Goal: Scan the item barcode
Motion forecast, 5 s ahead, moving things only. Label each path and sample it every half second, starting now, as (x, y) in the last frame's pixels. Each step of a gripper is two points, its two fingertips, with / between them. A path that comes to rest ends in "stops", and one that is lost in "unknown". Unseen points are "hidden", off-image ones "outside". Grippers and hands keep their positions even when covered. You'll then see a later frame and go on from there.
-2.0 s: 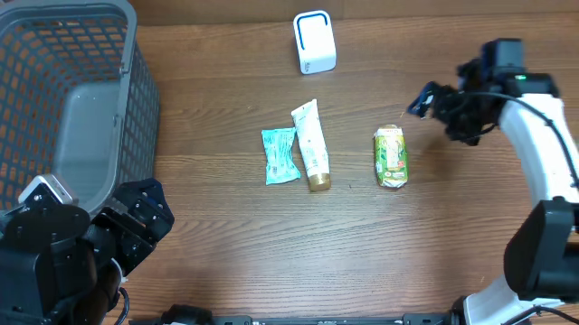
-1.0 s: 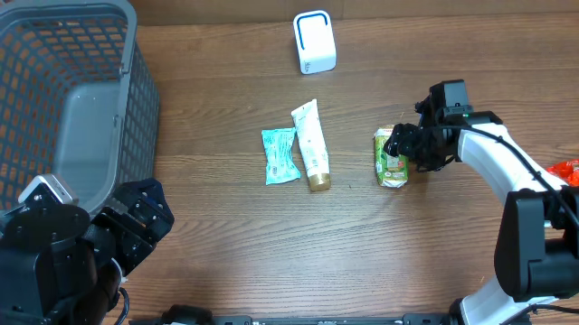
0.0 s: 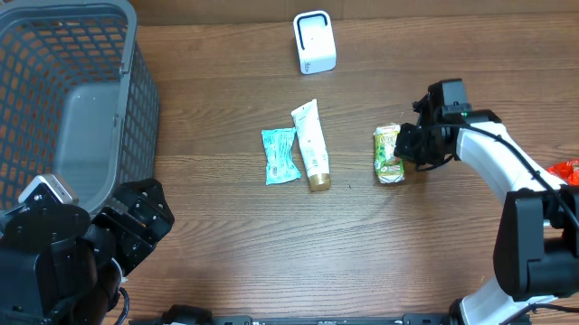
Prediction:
green snack pouch: (388, 153) (377, 158) (368, 160) (362, 160) (349, 160) (368, 163) (371, 163) (373, 159) (377, 152) (381, 144) (386, 132)
robot's right gripper: (398, 153)/(398, 153) (391, 154)/(391, 154) (364, 161)/(375, 161) (356, 157)/(362, 157) (336, 155)/(349, 156) (350, 140)/(393, 145) (386, 158)/(425, 172) (368, 161)/(391, 173) (377, 162)/(377, 162) (386, 139)/(386, 139) (389, 118)/(389, 118)

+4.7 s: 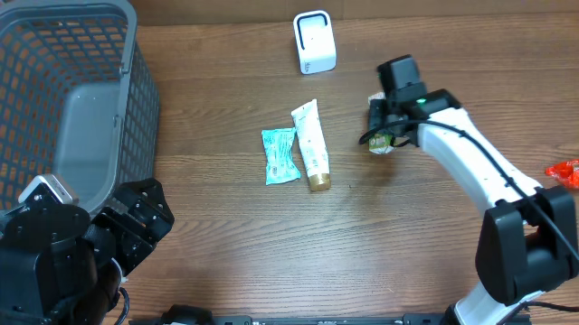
green snack pouch: (381, 123) (390, 138) (392, 141) (392, 141) (390, 141) (383, 138) (384, 137) (380, 137) (372, 139) (372, 142) (380, 144)
robot's right gripper: (387, 119)/(387, 119) (391, 125)/(391, 125) (393, 130)/(410, 131) (406, 127)/(431, 139) (388, 138)/(409, 154) (385, 149)/(385, 149) (406, 139)/(406, 139) (386, 146)/(386, 146) (353, 149)/(363, 148) (346, 126)/(389, 130) (388, 138)/(421, 152)

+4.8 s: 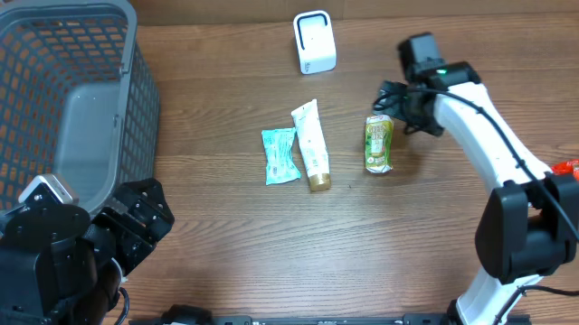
green snack pouch: (378, 144) (382, 146) (385, 148) (382, 151) (377, 154) (378, 156) (378, 156) (372, 138) (362, 108) (352, 77) (342, 42)
robot's right gripper: (383, 111)/(423, 124) (370, 132)/(391, 143) (375, 144)/(375, 144) (399, 141)/(399, 141) (359, 151)/(383, 151) (360, 127)/(403, 128) (358, 151)/(397, 154) (370, 152)/(384, 153) (368, 132)/(377, 132) (347, 83)/(355, 84) (340, 14)/(350, 17)

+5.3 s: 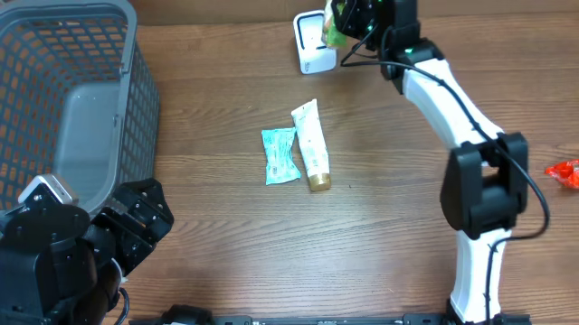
green snack pouch: (335, 18) (317, 28) (323, 29) (441, 43) (539, 59) (555, 84) (572, 109) (575, 114) stops
robot's right gripper: (334, 8)/(343, 11) (316, 21)/(323, 24) (323, 21)/(330, 26) (415, 20)/(422, 27) outside outside outside (570, 60)/outside (377, 103)/(408, 114) (304, 137)/(343, 132) (310, 148)/(339, 146)

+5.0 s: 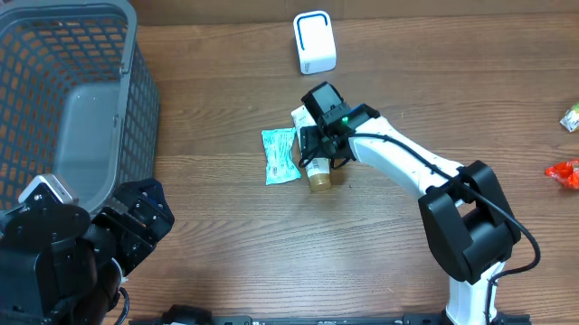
white tube with gold cap: (312, 144) (308, 148) (314, 147) (321, 144) (336, 140) (345, 138) (355, 136) (361, 138) (364, 138) (366, 135) (356, 119)
robot's right gripper: (310, 148)/(339, 146) (304, 151)/(335, 147) (294, 155)/(323, 150) (323, 150)/(342, 149) (335, 145)/(348, 148) (346, 141)/(358, 147) (358, 145)/(379, 150) (355, 128)/(383, 126) (357, 147)/(380, 142) (363, 141)/(376, 138) (354, 112)/(359, 111)

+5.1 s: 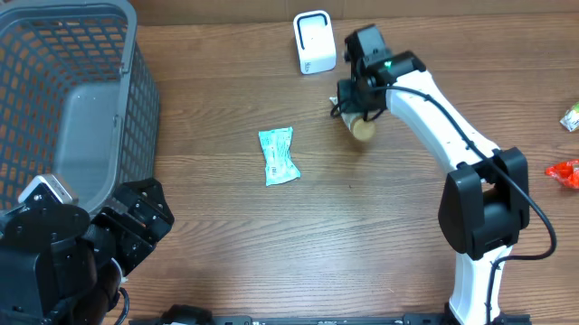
white tube with gold cap: (353, 115) (312, 131) (310, 132) (312, 133) (334, 132) (356, 129) (362, 128) (360, 128) (340, 131) (319, 140) (308, 143)
robot's right gripper: (351, 101)/(356, 100) (341, 110)/(366, 108) (321, 121)/(345, 118) (295, 128)/(311, 126) (320, 135)/(339, 134) (351, 129)/(376, 126) (348, 126)/(373, 117) (368, 125)/(371, 124) (334, 121)/(334, 121) (330, 134)/(338, 139) (345, 128)/(362, 135)

